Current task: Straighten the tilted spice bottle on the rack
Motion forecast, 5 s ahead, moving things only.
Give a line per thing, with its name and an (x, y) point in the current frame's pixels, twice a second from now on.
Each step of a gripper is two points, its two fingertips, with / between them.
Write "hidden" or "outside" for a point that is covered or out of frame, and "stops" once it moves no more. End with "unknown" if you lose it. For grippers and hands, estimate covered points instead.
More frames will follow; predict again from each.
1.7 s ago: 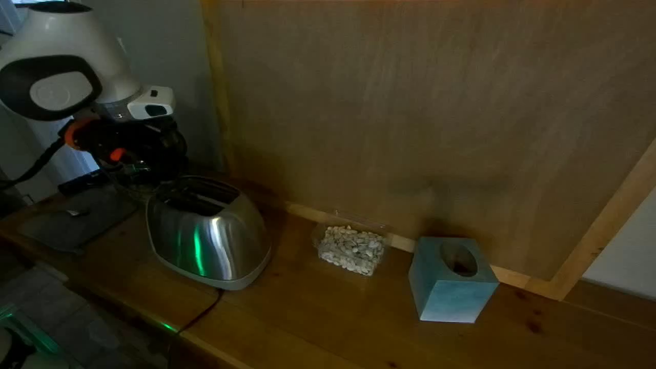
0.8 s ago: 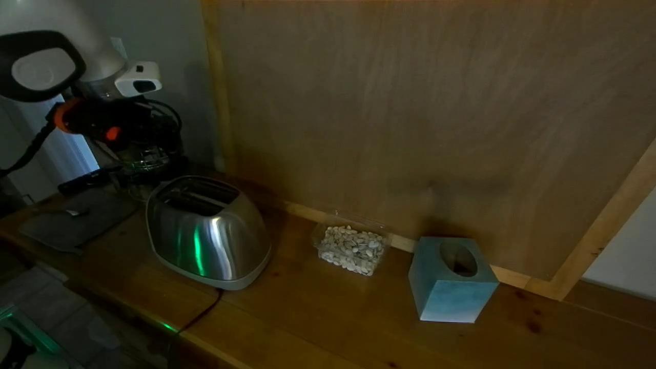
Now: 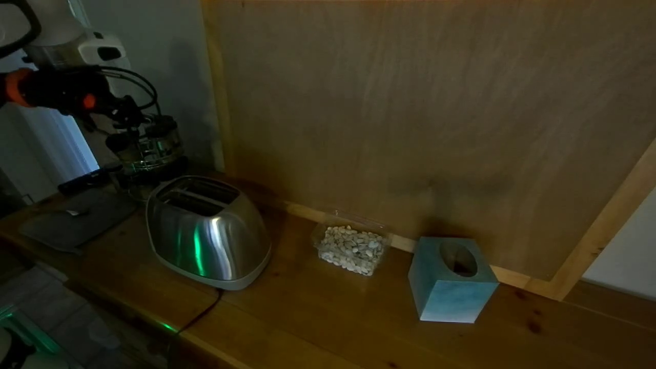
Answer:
gripper: (136, 136)/(96, 130) (119, 138)/(77, 131) (125, 141)/(85, 136) (123, 141)/(105, 139) (130, 142)/(102, 138) (135, 144)/(97, 139) (135, 153)/(99, 147) (137, 157)/(102, 150) (139, 160)/(105, 151) (134, 159)/(112, 152) (123, 154)/(113, 150)

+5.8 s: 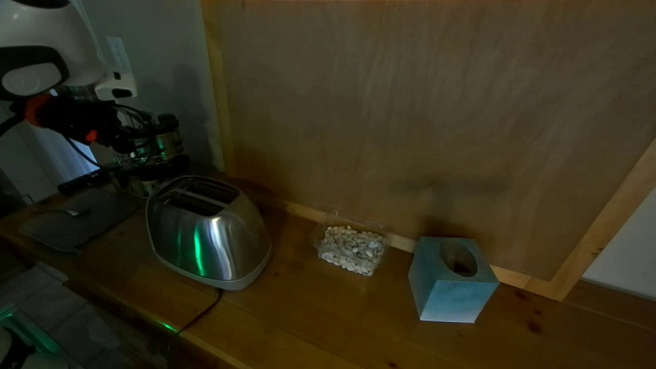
gripper: (122, 150)/(110, 145) (121, 148)/(112, 144) (119, 135)/(106, 128) (123, 131)/(103, 122) (135, 131)/(101, 119) (134, 133)/(100, 122) (145, 140)/(112, 133) (145, 150)/(112, 143) (147, 150)/(114, 143) (150, 150)/(120, 144) (147, 145)/(124, 140)

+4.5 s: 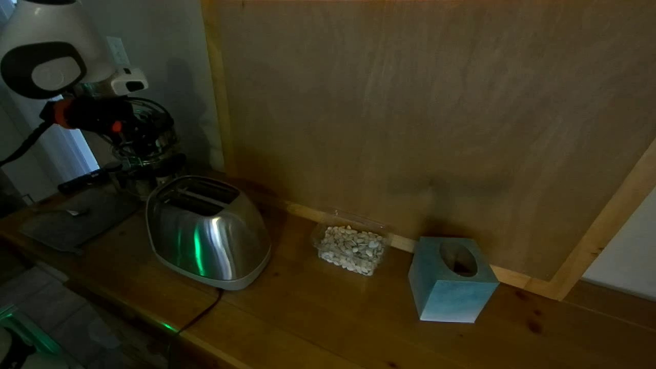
gripper: (150, 150)/(120, 144) (147, 145)/(124, 140) (145, 144)/(125, 139) (138, 144)/(126, 141) (134, 144)/(127, 142) (132, 144)/(125, 142) (118, 141)/(111, 139) (109, 140)/(105, 140) (119, 142)/(100, 136) (127, 147)/(95, 135) (129, 150)/(99, 136)

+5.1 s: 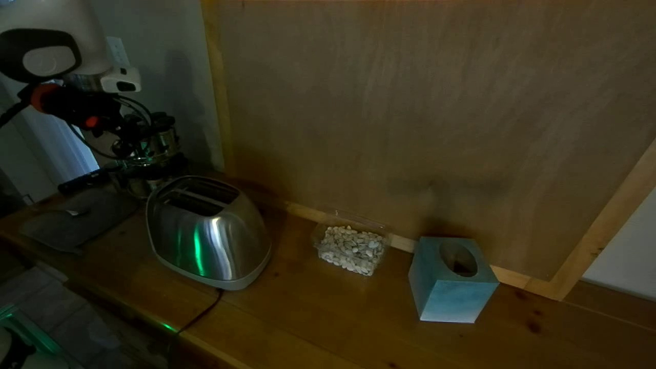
gripper: (130, 150)/(100, 136) (136, 154)/(107, 141) (133, 156)/(108, 142) (129, 153)/(111, 142) (128, 153)/(111, 142) (129, 150)/(113, 138) (138, 147)/(123, 136) (136, 146)/(120, 136) (131, 136)/(113, 127) (122, 137)/(103, 129) (118, 136)/(98, 128)

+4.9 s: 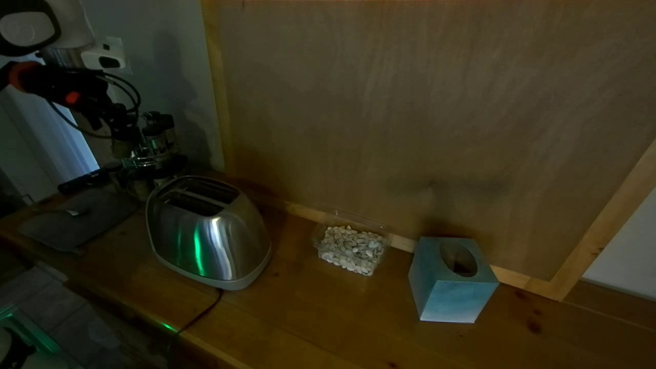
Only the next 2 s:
gripper: (119, 136)/(99, 128) (112, 132)/(92, 124) (109, 130)/(90, 123) (114, 114)/(81, 102) (103, 91)/(67, 80)

